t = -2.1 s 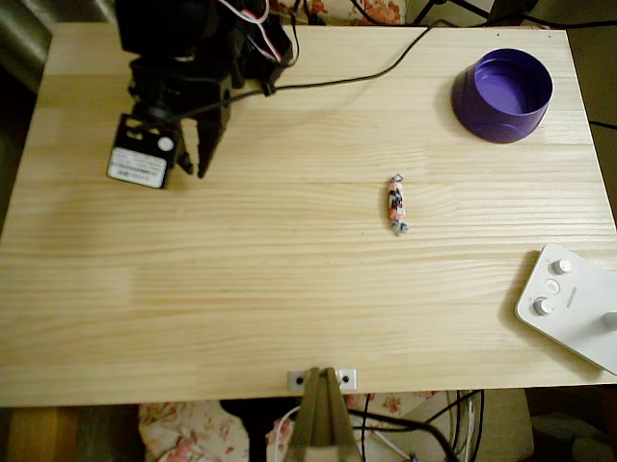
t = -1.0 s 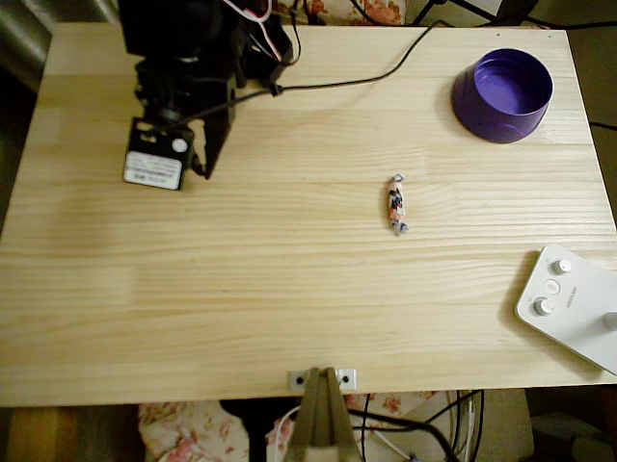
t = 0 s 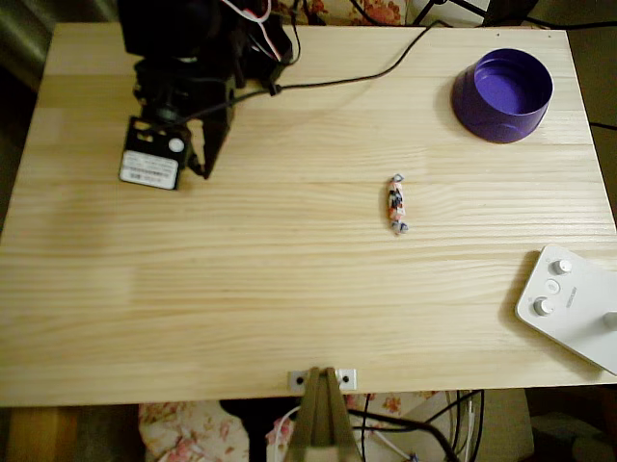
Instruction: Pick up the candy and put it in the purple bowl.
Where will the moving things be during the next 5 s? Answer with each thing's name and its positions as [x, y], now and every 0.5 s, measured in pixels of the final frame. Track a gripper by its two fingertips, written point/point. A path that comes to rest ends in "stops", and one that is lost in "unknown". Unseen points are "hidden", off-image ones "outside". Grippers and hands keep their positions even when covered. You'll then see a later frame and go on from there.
gripper: [205, 178]/[204, 178] [205, 178]/[204, 178] [205, 178]/[205, 178] [204, 174]/[204, 174] [195, 166]/[195, 166] [200, 162]/[200, 162] [211, 166]/[211, 166] [263, 140]/[263, 140] [333, 97]/[333, 97] [381, 78]/[381, 78] [411, 108]/[411, 108]

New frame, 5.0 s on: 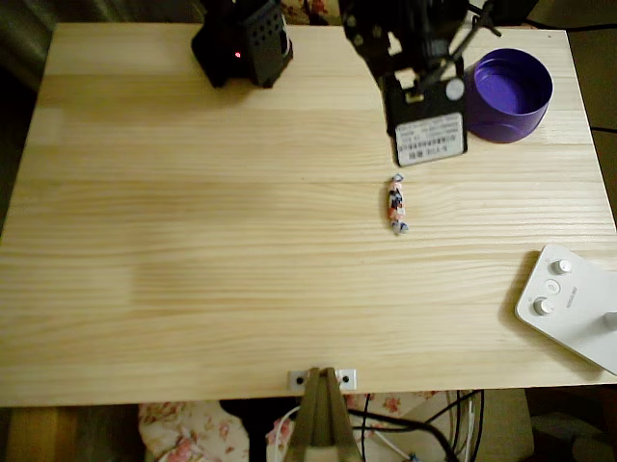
gripper: [411, 108]/[411, 108] [427, 147]/[427, 147] [442, 168]/[430, 169] [431, 183]/[395, 187] [399, 197]/[364, 197] [403, 197]/[367, 197] [421, 189]/[385, 192] [414, 195]/[387, 196] [410, 198]/[397, 198] [402, 203]/[390, 203] [402, 200]/[390, 200]

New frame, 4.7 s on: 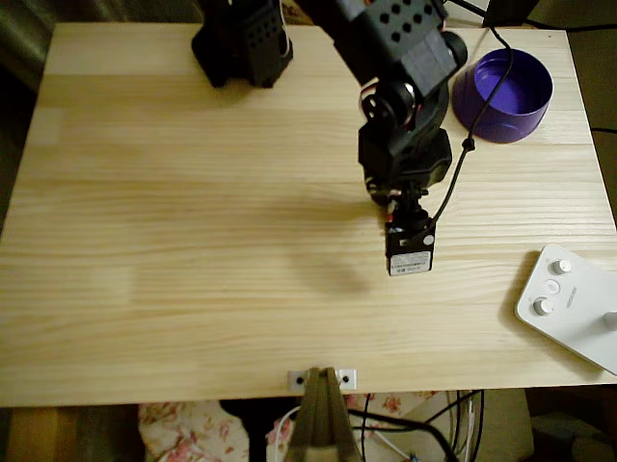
wrapped candy: [393, 206] [399, 195] [424, 137] [448, 79] [472, 20] hidden hidden hidden [553, 34] [551, 41] [531, 67]
gripper: [399, 205]/[387, 206] [406, 193]/[393, 194] [412, 164]/[398, 167] [434, 104]/[418, 112] [475, 22]/[460, 36] outside outside outside [559, 20]/[554, 33] [554, 37]/[549, 49] [553, 37]/[549, 51]

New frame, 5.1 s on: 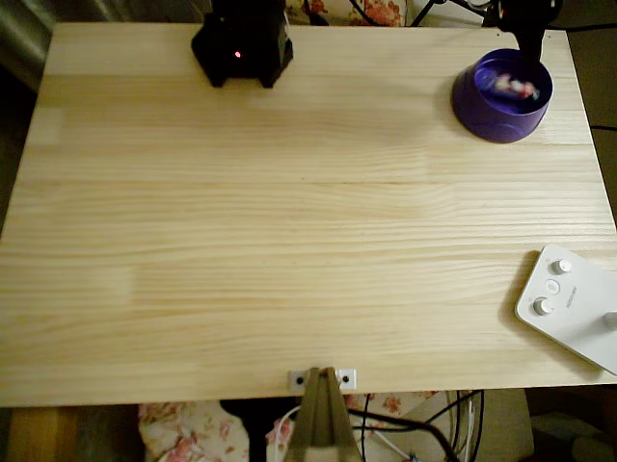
gripper: [552, 37]/[546, 56] [545, 38]/[534, 69] [543, 41]/[537, 55] [473, 108]/[468, 115] [318, 164]/[314, 166] [224, 164]/[224, 164] [198, 162]/[198, 162] [202, 165]/[202, 165] stops

